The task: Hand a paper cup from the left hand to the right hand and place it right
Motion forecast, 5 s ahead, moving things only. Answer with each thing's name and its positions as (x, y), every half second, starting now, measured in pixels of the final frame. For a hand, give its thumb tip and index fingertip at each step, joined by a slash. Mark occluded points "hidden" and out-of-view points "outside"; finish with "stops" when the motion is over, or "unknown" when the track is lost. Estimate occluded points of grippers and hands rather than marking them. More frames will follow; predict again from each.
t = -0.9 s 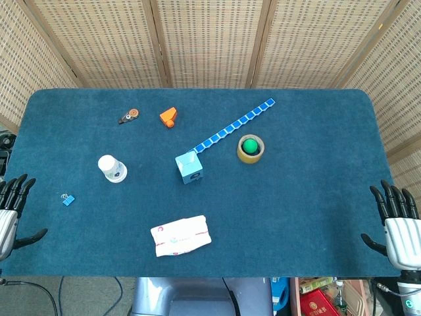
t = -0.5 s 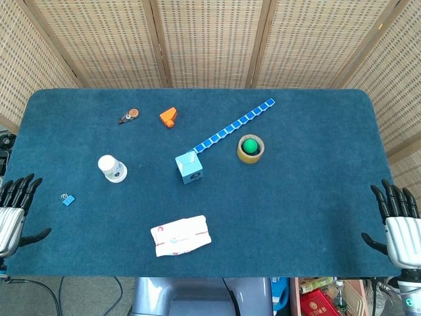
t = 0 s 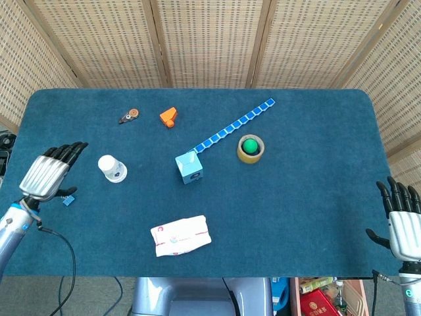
white paper cup with blue flower: (112, 169) (112, 169) (114, 167) (112, 161) (123, 164) (167, 172) (207, 175) (226, 176) (235, 176) stops
white paper cup with floral print: (114, 170) (114, 170) (115, 168) (114, 162) (125, 164) (169, 173) (209, 176) (228, 176) (237, 177) stops
left robot hand: (76, 189)/(87, 144) (101, 177)/(116, 145) (107, 174)/(117, 148) (106, 168)/(111, 144) (115, 171)/(114, 148) (157, 178)/(157, 156) (196, 180)/(197, 158) (216, 179)/(216, 158) (225, 180)/(225, 159) stops
right robot hand: (366, 230)/(377, 182) (372, 229)/(384, 182) (372, 228)/(385, 181) (371, 229)/(382, 182) (365, 224)/(371, 177) (350, 208)/(349, 168) (317, 189)/(309, 160) (277, 185)/(268, 162) (254, 187)/(243, 168) (248, 186)/(237, 173) (247, 184)/(237, 175)

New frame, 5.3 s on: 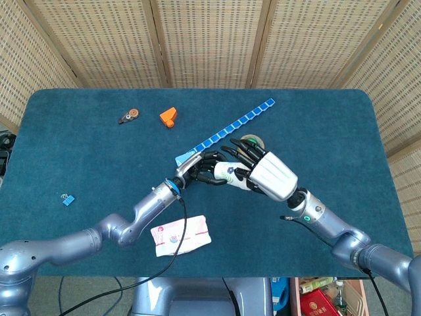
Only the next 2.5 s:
white paper cup with blue flower: (234, 174) (218, 164) (160, 144) (101, 147) (105, 164) (107, 169)
white paper cup with floral print: (237, 176) (248, 177) (279, 188) (278, 194) (286, 202) (284, 211)
left robot hand: (226, 182)/(227, 161) (212, 171)/(211, 151) (155, 152)/(153, 130) (96, 155)/(97, 133) (89, 172)/(95, 128) (77, 180)/(68, 131)
right robot hand: (247, 184)/(238, 176) (264, 186)/(257, 177) (293, 196)/(286, 188) (289, 201)/(282, 193) (289, 202)/(270, 167) (316, 209)/(314, 164)

